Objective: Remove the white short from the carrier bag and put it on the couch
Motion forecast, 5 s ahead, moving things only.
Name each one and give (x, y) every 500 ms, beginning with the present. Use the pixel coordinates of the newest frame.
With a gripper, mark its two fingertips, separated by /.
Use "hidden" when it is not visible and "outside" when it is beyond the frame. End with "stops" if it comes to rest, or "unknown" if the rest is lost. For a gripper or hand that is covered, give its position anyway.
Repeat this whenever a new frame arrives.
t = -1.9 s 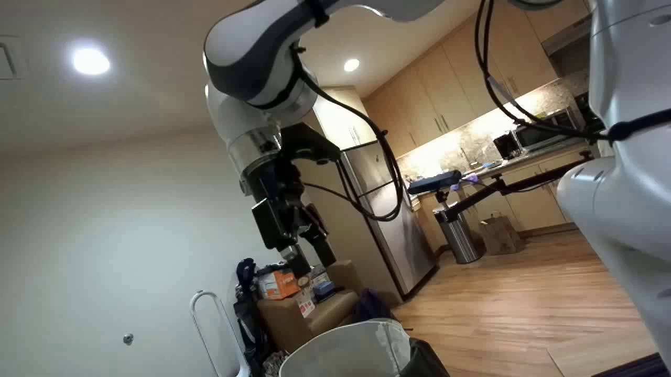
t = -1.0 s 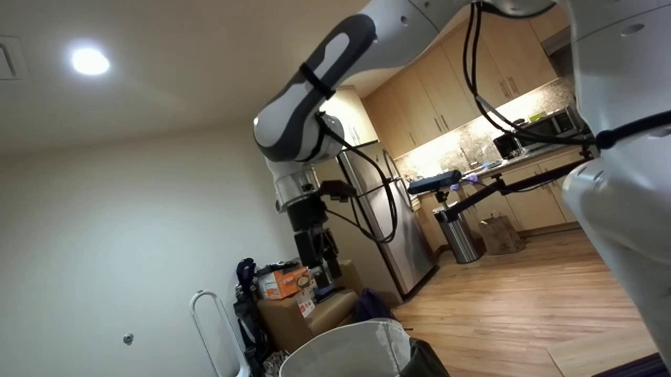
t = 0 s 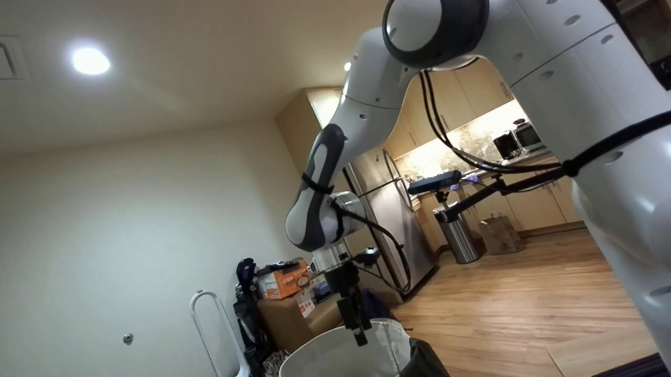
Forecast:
gripper: (369, 329)/(364, 344) (366, 342)/(366, 360) (360, 355)/outside (335, 337)/(337, 355) (338, 343)/(338, 357) (337, 343)/(338, 355) (352, 362)/(355, 365) outside outside outside outside

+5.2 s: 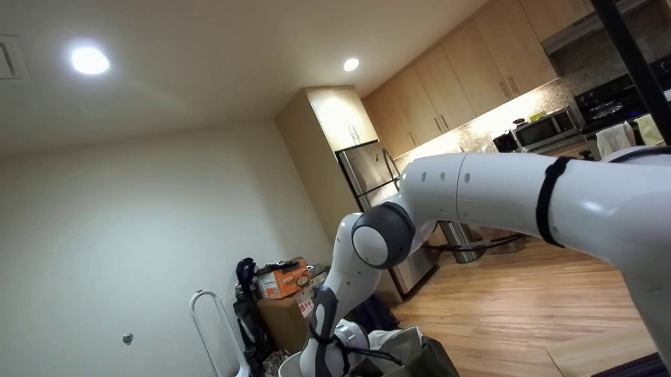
white garment: hidden hidden hidden hidden hidden hidden (309, 370) (296, 363) (270, 346) (228, 334) (195, 341)
gripper: outside outside outside outside outside outside (284, 362)/(283, 364) (289, 364)/(288, 366) (237, 322)/(236, 325) (161, 294)/(161, 297) (154, 301)/(153, 305)

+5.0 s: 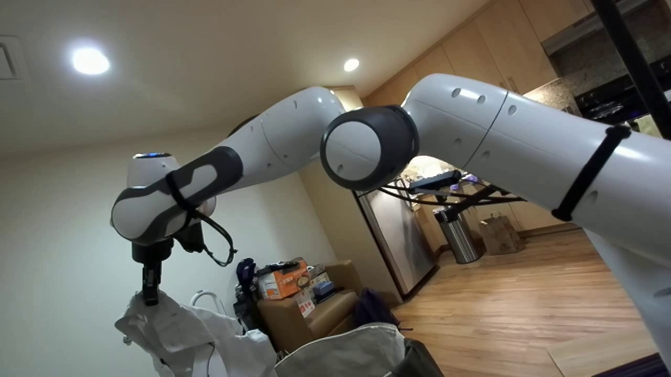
white garment: (195, 341) (176, 355) hidden hidden hidden hidden hidden hidden hidden hidden hidden
gripper: (154, 301)/(153, 305) (94, 353)/(94, 357) outside outside outside outside outside outside outside outside outside

